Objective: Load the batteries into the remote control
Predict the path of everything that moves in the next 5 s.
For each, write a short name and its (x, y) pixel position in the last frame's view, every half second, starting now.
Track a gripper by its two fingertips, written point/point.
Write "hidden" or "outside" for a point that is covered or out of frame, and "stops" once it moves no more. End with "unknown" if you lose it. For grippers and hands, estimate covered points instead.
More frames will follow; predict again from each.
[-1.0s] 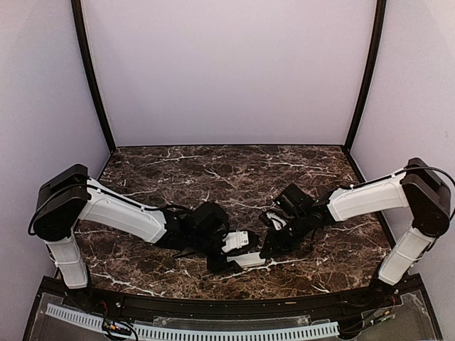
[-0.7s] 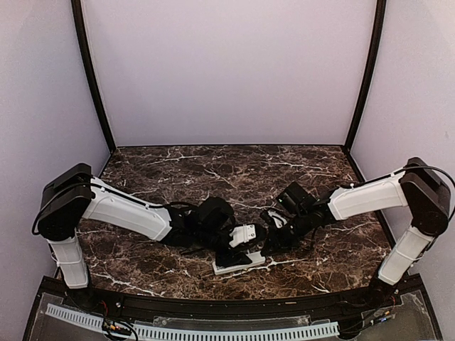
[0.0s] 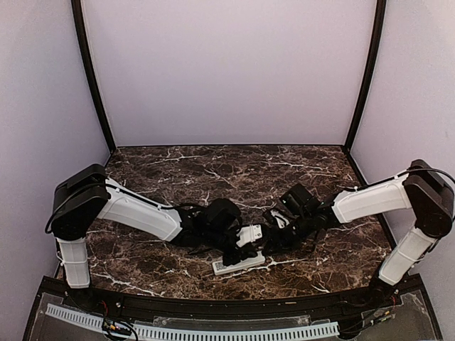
white remote control: (239, 263) (239, 263) (239, 263) (239, 263) (239, 263) (239, 263) (239, 263) (239, 263) (238, 255) (238, 235) (241, 223)
robot's left gripper: (255, 256)/(255, 257) (254, 261)/(254, 261) (253, 261)/(253, 261) (253, 260)/(253, 260) (252, 260)/(252, 260) (246, 256)/(248, 266) (243, 252)/(246, 271) (237, 257)/(240, 270) (234, 257)/(235, 267) (238, 225)/(237, 239) (238, 216)/(235, 229)
robot's right gripper: (263, 254)/(264, 254) (264, 245)/(264, 245) (258, 258)/(258, 258) (259, 242)/(259, 242) (257, 256)/(257, 256) (266, 241)/(266, 241) (272, 240)/(272, 240) (271, 241)/(278, 242) (273, 233)/(285, 234) (264, 205)/(275, 202) (254, 208)/(261, 213)

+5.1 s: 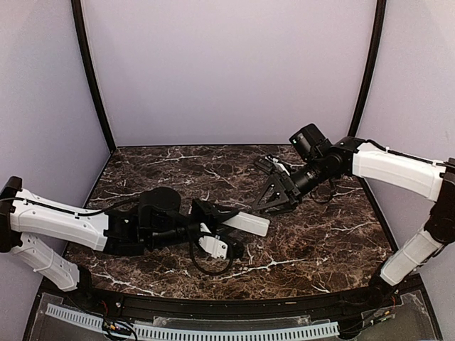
white remote control: (241, 221) (248, 198) (250, 189) (253, 186) (261, 184) (286, 198) (285, 215) (284, 219) stops
robot's left gripper: (238, 211)/(235, 223) (252, 193)/(250, 200) (250, 183)/(250, 190) (249, 180)/(250, 192) (248, 181)/(247, 203) (238, 175)/(240, 202) (218, 164)/(226, 191) (216, 164)/(225, 190) (215, 163)/(224, 190) (213, 163)/(222, 189) (160, 155)/(183, 170)
robot's right gripper: (254, 208)/(261, 214) (256, 200)/(262, 208) (260, 199)/(261, 204) (258, 198)/(260, 203) (264, 195)/(270, 197) (288, 215)/(298, 212) (285, 227)/(295, 224) (281, 230)/(292, 228) (278, 230)/(294, 227) (283, 218)/(301, 214) (334, 185)/(356, 195)

